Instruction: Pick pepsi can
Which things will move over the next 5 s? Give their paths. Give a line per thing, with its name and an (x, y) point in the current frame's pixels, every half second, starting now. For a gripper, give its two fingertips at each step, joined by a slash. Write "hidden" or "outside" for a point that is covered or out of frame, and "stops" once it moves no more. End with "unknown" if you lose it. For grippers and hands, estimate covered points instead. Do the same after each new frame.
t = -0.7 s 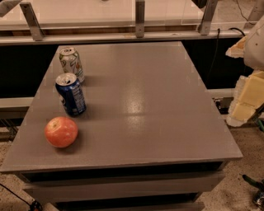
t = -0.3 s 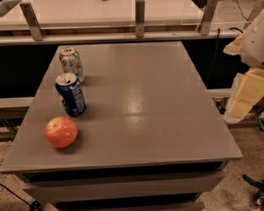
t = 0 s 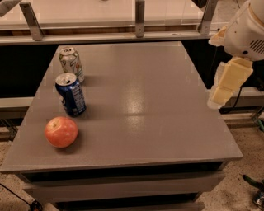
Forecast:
robot gripper: (212, 106)/(210, 42) (184, 89)/(182, 33) (166, 82)/(163, 30) (154, 80)/(149, 29) (133, 79)/(122, 27) (112, 80)/(94, 26) (103, 82)/(82, 28) (96, 89)/(80, 39) (90, 95)/(78, 49) (85, 100)/(76, 57) (84, 101)/(74, 58)

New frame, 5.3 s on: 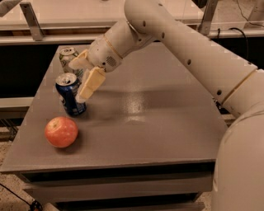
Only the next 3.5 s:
blue pepsi can: (71, 94) (68, 93) (67, 94) (66, 96) (66, 96) (64, 96) (61, 96) (58, 91)
robot gripper: (79, 100)/(70, 65) (73, 98)/(68, 72) (71, 100)/(67, 75) (72, 104)/(66, 76) (71, 105)/(64, 77) (64, 104)/(61, 77) (57, 105)/(57, 76) (54, 99)/(52, 71)

